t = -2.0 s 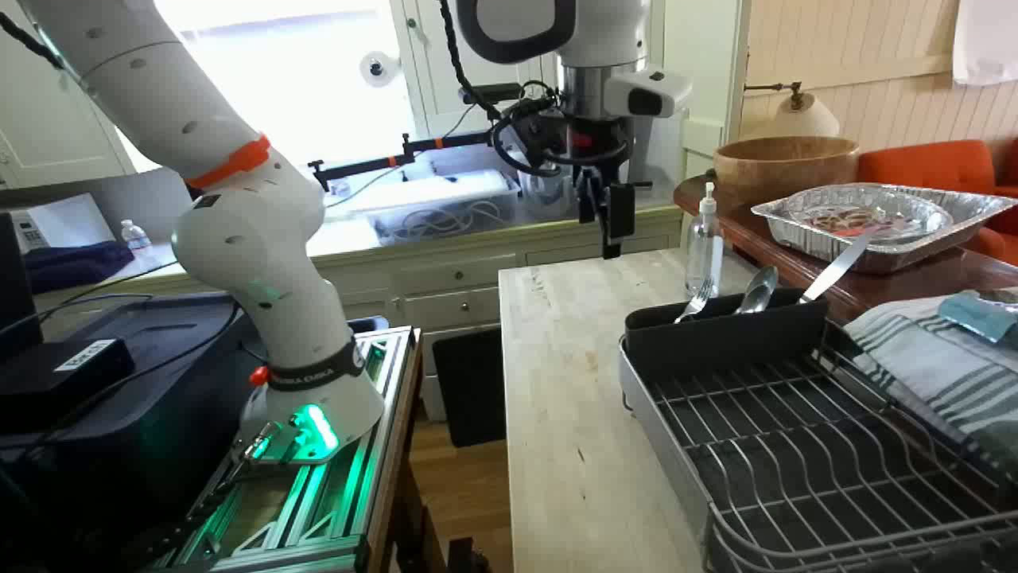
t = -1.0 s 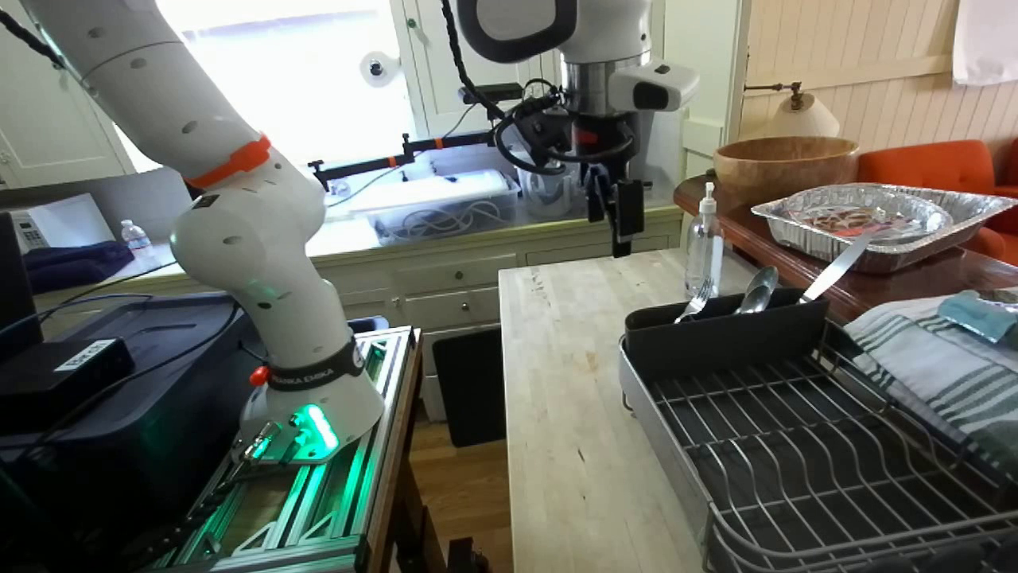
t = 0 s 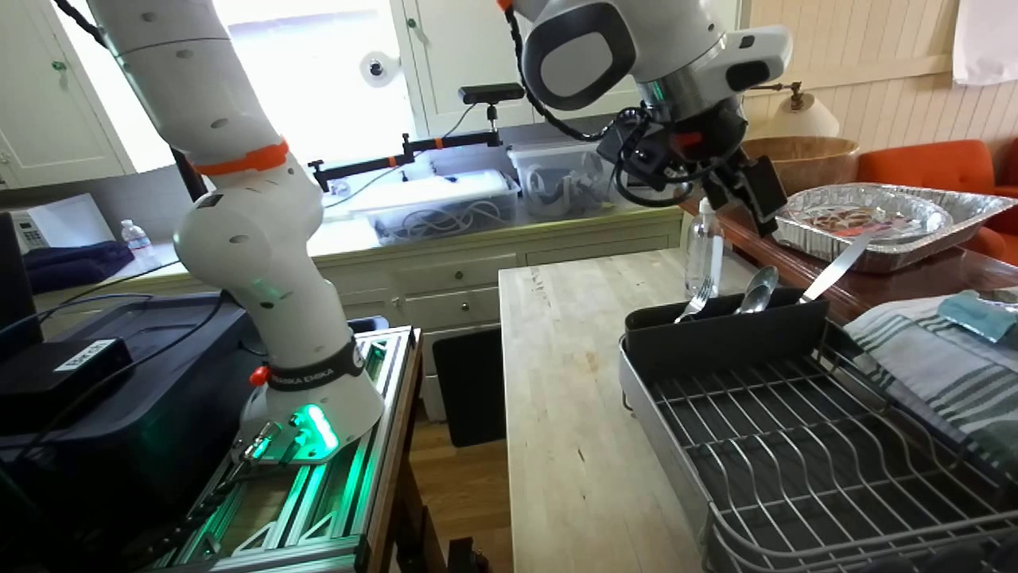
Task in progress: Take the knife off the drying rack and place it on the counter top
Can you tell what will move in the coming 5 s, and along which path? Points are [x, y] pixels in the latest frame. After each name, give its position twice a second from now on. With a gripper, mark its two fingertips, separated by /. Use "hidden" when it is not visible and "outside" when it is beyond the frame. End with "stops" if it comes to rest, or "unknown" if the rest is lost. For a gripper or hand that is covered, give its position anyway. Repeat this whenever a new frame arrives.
silver table knife: [811, 293] [811, 293] [811, 293] [811, 293] [811, 293] [811, 293] [811, 293] [811, 293] [811, 292] [811, 290] [807, 260]
gripper: [767, 233]/[721, 209] [798, 236]/[746, 215] [795, 238]/[742, 217] [801, 235]/[749, 214] [826, 248]/[773, 225] [844, 265]/[790, 241] [854, 274]/[802, 250] [856, 276]/[821, 260] [854, 275]/[839, 268] [864, 266]/[849, 259] [864, 218]/[848, 214]

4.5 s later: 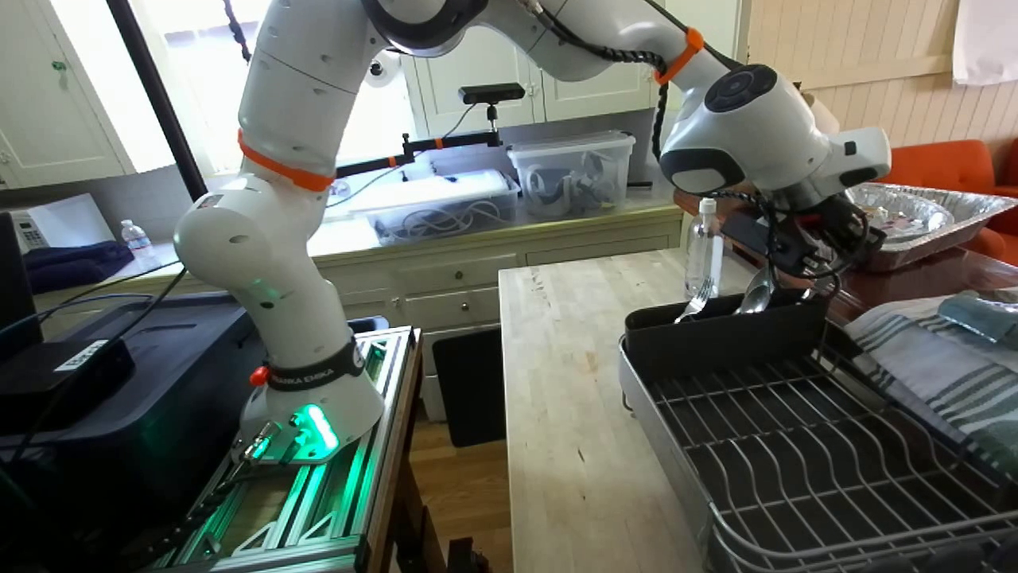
silver table knife: [811, 290] [807, 257] [803, 225] [783, 208] [731, 221] [697, 227] [696, 212] [663, 203] [631, 209] [612, 231] [608, 263]
silver fork: [681, 318] [681, 318] [681, 318] [679, 318] [673, 317] [659, 312] [681, 318] stops
gripper: [864, 264]/[849, 257] [864, 214]/[848, 211] [859, 169]/[842, 169] [832, 134]/[815, 137] [770, 161]/[754, 163] [722, 181]/[708, 184] [724, 160]/[709, 164] [685, 159]/[671, 162] [653, 175]/[640, 176] [634, 202]/[621, 202] [627, 240]/[615, 238]

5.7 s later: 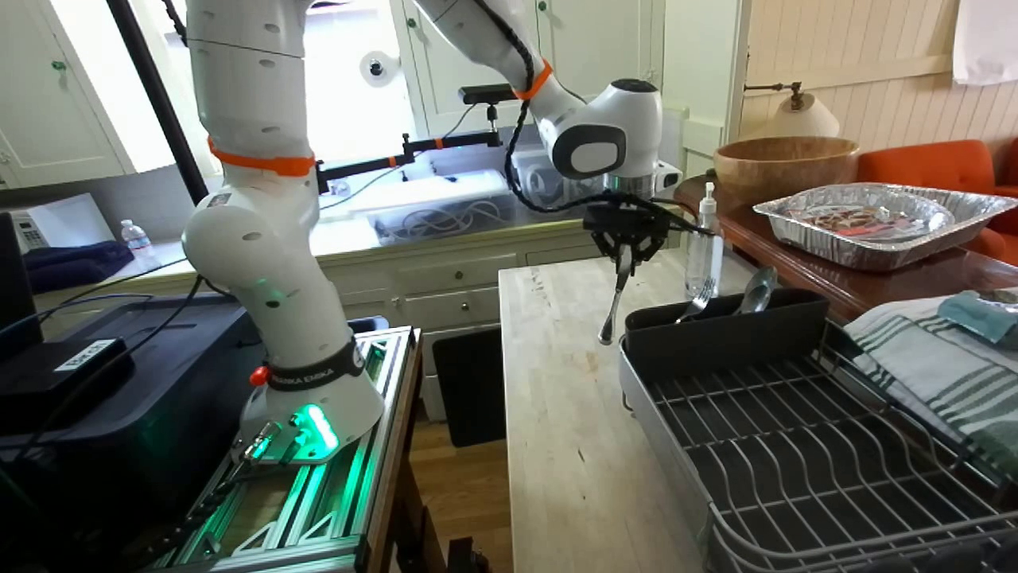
silver table knife: [617, 296] [620, 309] [621, 316] [626, 321] [629, 324] [630, 326] hidden hidden hidden hidden hidden
gripper: [631, 273]/[619, 272] [632, 287]/[620, 285] [632, 293]/[621, 291] [639, 295]/[628, 294] [640, 297]/[629, 297] [640, 303]/[629, 302] [636, 307]/[632, 307] [648, 305]/[623, 305] [664, 289]/[622, 289] [674, 265]/[631, 267] [688, 235]/[643, 236]

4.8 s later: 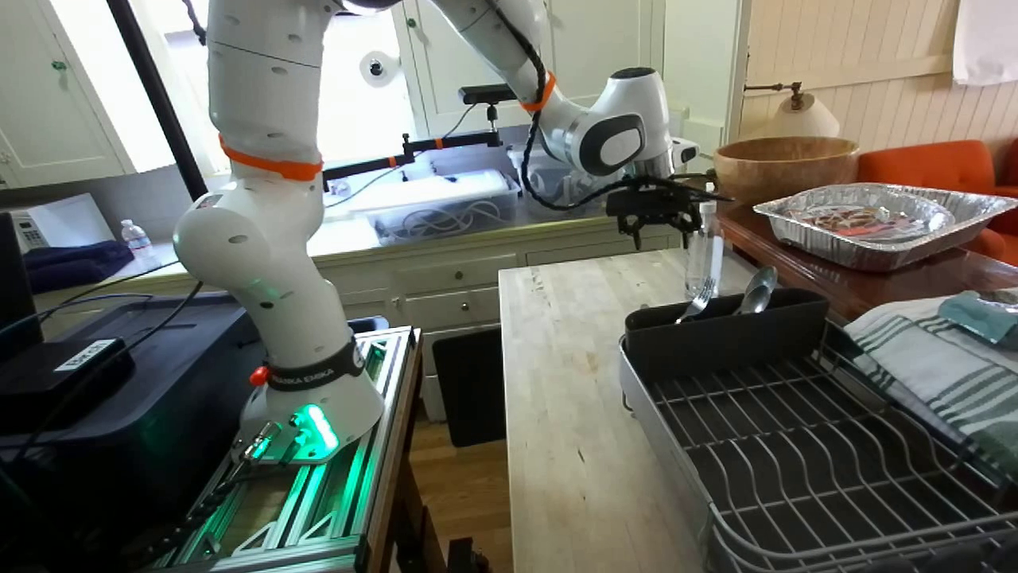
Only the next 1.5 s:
gripper: [684, 246]/[640, 248] [687, 220]/[644, 216] [704, 204]/[667, 194] [706, 201]/[676, 185]

